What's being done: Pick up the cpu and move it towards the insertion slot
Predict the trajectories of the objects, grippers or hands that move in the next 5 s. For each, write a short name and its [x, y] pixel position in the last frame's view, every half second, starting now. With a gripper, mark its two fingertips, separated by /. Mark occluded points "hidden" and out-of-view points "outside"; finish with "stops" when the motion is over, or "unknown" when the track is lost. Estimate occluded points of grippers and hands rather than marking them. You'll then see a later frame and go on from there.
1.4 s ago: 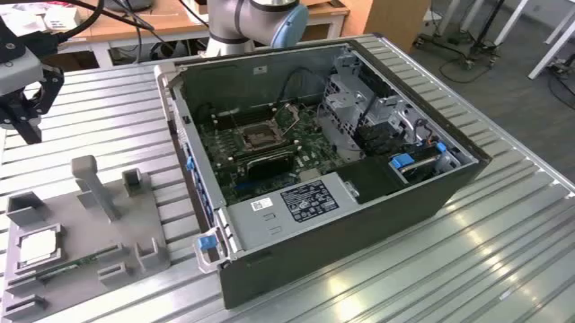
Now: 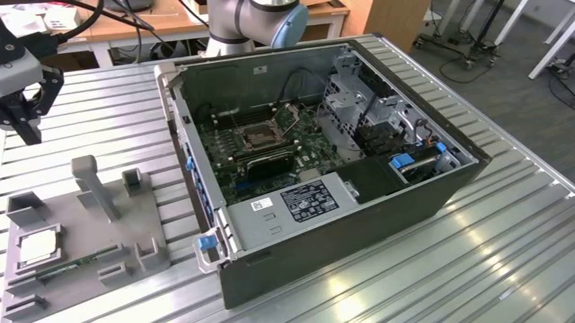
black two-finger robot gripper: [31, 144]/[38, 142] [30, 145]/[37, 143] [29, 147]/[36, 145] [28, 148]/[36, 147] [28, 150]/[35, 148] [27, 152]/[34, 150] [26, 154]/[33, 152] [25, 155]/[32, 153] stops

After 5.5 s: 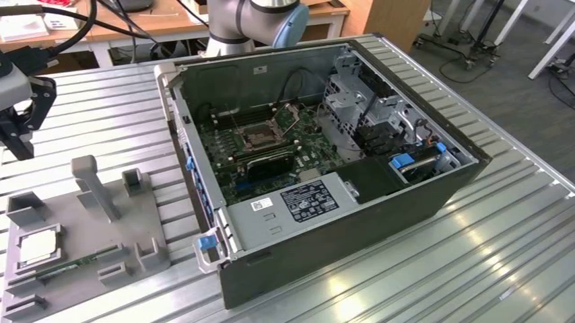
black two-finger robot gripper: [22, 159]/[30, 157] [22, 161]/[29, 159] [20, 163]/[27, 161] [18, 166]/[25, 164] [15, 169]/[22, 167] [12, 171]/[20, 170] [11, 174]/[18, 172] stops

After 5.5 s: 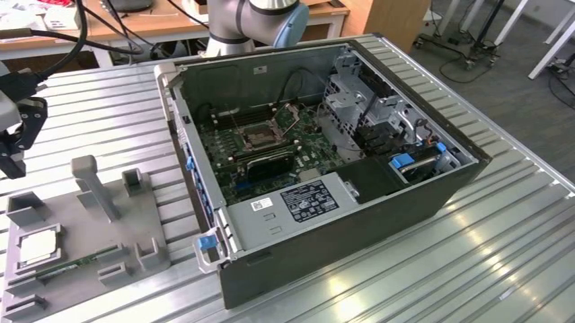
black two-finger robot gripper: [14, 178]/[22, 176] [15, 179]/[22, 177] [16, 180]/[23, 178] [17, 181]/[24, 179] [15, 182]/[22, 180] [13, 183]/[20, 181] [13, 183]/[20, 182] [13, 184]/[21, 182] [16, 186]/[23, 184] [18, 188]/[25, 186] [19, 190]/[26, 188]

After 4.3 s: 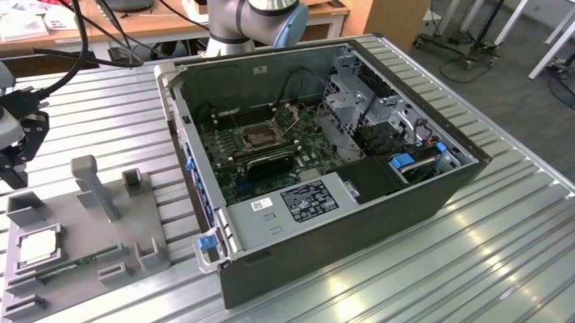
black two-finger robot gripper: [17, 188]/[24, 186] [18, 189]/[25, 187] [19, 191]/[26, 189] [19, 193]/[26, 191] [19, 195]/[26, 193] [19, 196]/[26, 195] [17, 198]/[24, 196] stops

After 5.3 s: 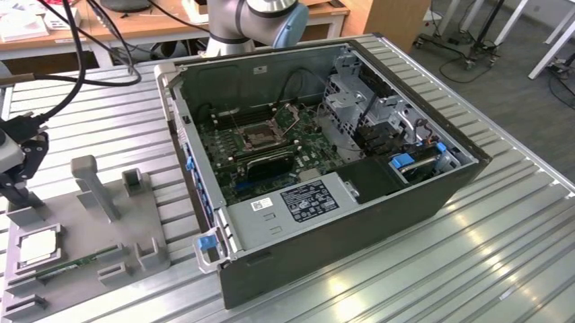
black two-finger robot gripper: [19, 203]/[26, 201] [21, 205]/[28, 204] [22, 208]/[29, 206] [23, 210]/[30, 208] [25, 211]/[32, 209] [27, 213]/[34, 211] [28, 216]/[35, 214] [29, 218]/[36, 216] [27, 220]/[34, 218] [26, 222]/[33, 220] [24, 224]/[31, 222]

